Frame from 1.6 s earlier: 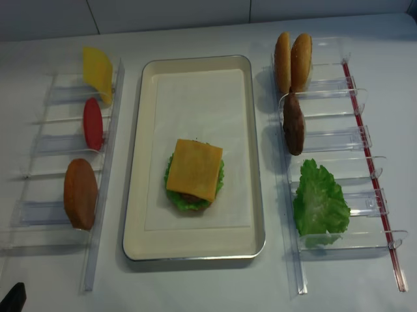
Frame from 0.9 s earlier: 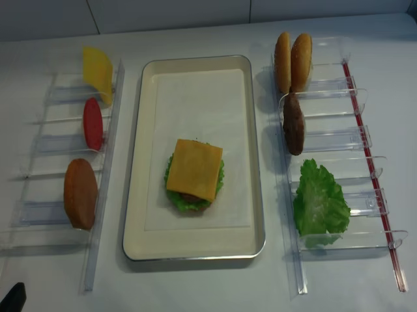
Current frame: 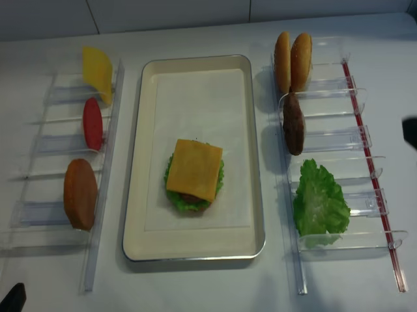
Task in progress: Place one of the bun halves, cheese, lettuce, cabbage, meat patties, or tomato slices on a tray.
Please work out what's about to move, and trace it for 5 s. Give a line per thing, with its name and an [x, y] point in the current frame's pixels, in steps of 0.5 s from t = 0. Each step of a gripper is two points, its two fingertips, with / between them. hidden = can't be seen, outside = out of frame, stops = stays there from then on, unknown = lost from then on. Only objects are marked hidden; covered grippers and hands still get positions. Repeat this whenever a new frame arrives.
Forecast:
sesame bun half: [282, 62] [282, 62] [282, 62] [282, 62] [282, 62] [282, 62] [282, 60] [284, 32] [295, 5] [313, 13] [301, 37]
right gripper: [403, 122]/[405, 136] [352, 85]/[365, 92] [301, 48]/[325, 47] [273, 31]/[301, 27] [273, 40]/[298, 37] [274, 48]/[294, 47] [274, 49]/[292, 48] [274, 45]/[291, 44] outside outside outside

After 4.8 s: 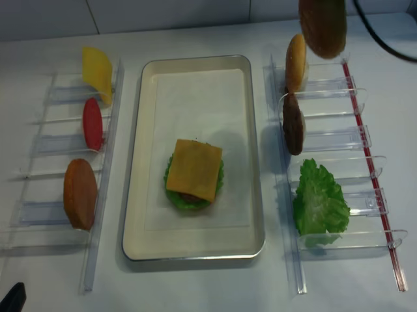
sesame bun half: [323, 18] [278, 57] [234, 96] [197, 131] [191, 145] [187, 153] [187, 153] [187, 154] [188, 154] stops
dark brown meat patty: [293, 124] [293, 124] [293, 124] [292, 125] [286, 128] [283, 129] stops
right gripper: outside outside outside [200, 102]/[212, 112] [193, 117]/[206, 127] [190, 125]/[202, 136] [190, 126]/[202, 136] [190, 126]/[202, 137] [190, 127]/[203, 137] [191, 127]/[204, 138] [191, 125]/[206, 140]

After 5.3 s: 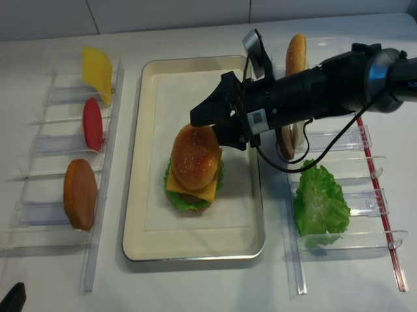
sesame bun half: [195, 156] [197, 157] [199, 158] [199, 158] [200, 159] [200, 160] [199, 160] [198, 160] [196, 163] stops
right gripper: [192, 119]/[210, 140] [193, 123]/[211, 140] [194, 127]/[212, 140] [195, 130]/[213, 139] [197, 132]/[215, 138] [197, 134]/[216, 137] [195, 133]/[215, 137] [192, 131]/[214, 137] [192, 136]/[215, 141] [197, 140]/[221, 142] [222, 125]/[248, 124]

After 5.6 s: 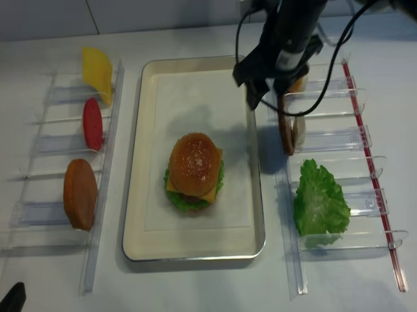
right gripper: [252, 109]/[281, 104] [294, 119]/[316, 126] [337, 130]/[352, 147] [380, 173]/[388, 194] [407, 222]/[412, 242] outside outside outside outside outside outside

